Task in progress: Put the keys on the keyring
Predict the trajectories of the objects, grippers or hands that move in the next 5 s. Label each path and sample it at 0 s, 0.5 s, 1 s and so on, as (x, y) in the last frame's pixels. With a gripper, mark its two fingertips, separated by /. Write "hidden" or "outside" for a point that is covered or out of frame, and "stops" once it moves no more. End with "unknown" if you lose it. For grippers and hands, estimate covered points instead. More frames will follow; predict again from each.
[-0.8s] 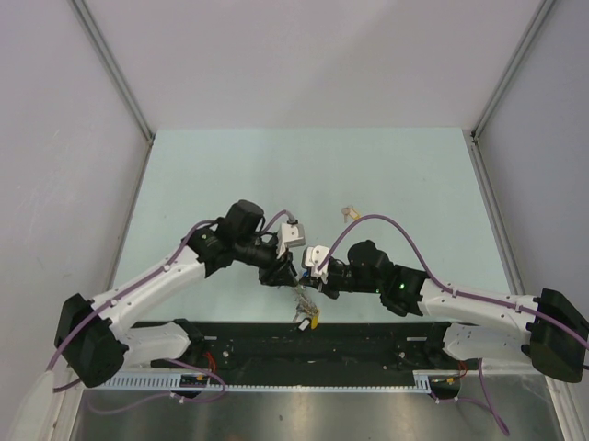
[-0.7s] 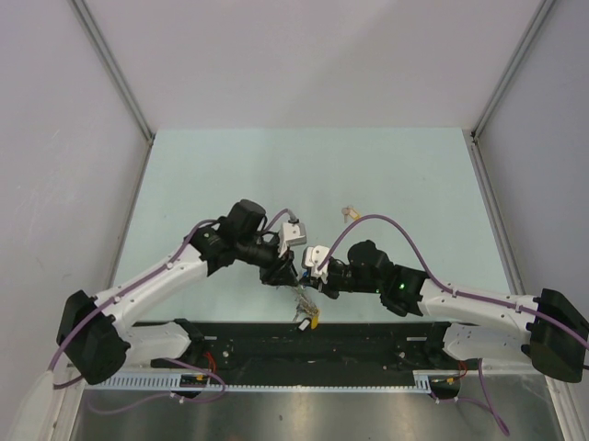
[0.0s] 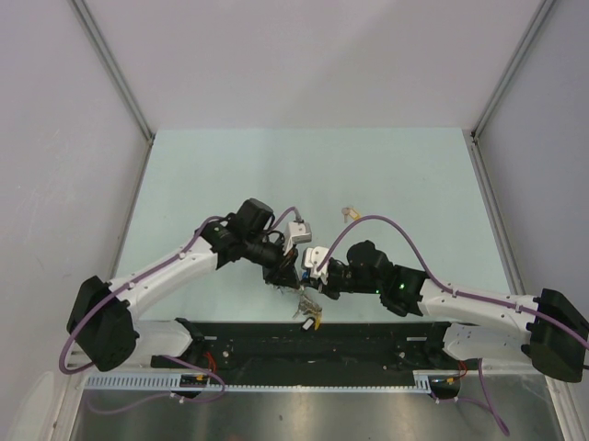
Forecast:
large keyring with tagged keys: (305, 302) (301, 291) (300, 280) (302, 269) (302, 267) (301, 265) (299, 264) (298, 263) (299, 267) (300, 272) (300, 274)
robot's left gripper: (300, 284)/(300, 286) (300, 281)/(300, 281) (299, 246)/(299, 246) (300, 244)/(300, 244) (299, 243)/(299, 243) (298, 240)/(298, 240) (298, 234)/(298, 234) (301, 232)/(301, 232) (300, 230)/(302, 232) (295, 221)/(299, 231) (298, 228)/(298, 247)
robot's right gripper: (301, 281)/(301, 281) (302, 277)/(302, 277) (305, 243)/(305, 243) (306, 243)/(306, 243) (306, 246)/(306, 246) (302, 247)/(302, 247) (301, 246)/(301, 246) (300, 245)/(300, 245) (302, 246)/(302, 246) (305, 251)/(305, 251) (304, 251)/(304, 251)

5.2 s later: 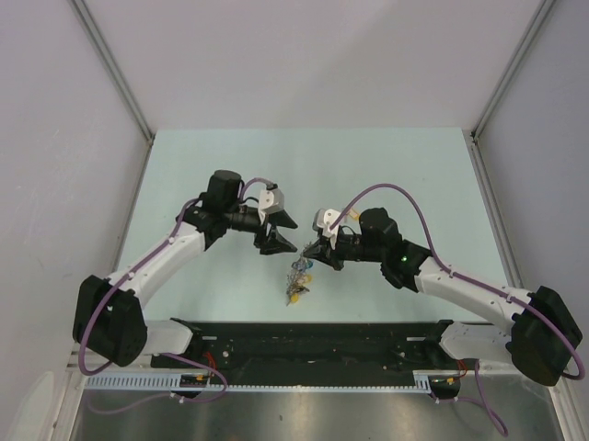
large keyring with tagged keys: (299, 275) (298, 280) (298, 281) (298, 281) (299, 279) (297, 275) (299, 274) (302, 269) (300, 273) (282, 282) (282, 282)
robot's left gripper: (297, 228)/(297, 249) (300, 241)/(298, 258) (304, 255)/(302, 266) (305, 255)/(304, 261) (304, 257)/(304, 257) (303, 251)/(303, 251) (300, 240)/(300, 249) (259, 190)/(281, 213) (210, 178)/(244, 185) (198, 178)/(231, 180) (196, 179)/(229, 180)
robot's right gripper: (303, 253)/(303, 253) (303, 257)/(303, 257) (303, 258)/(303, 258) (303, 257)/(303, 257) (305, 254)/(305, 254) (304, 258)/(304, 258) (304, 256)/(304, 256) (319, 261)/(319, 261) (317, 270)/(317, 270) (295, 240)/(303, 235) (317, 207)/(342, 196)

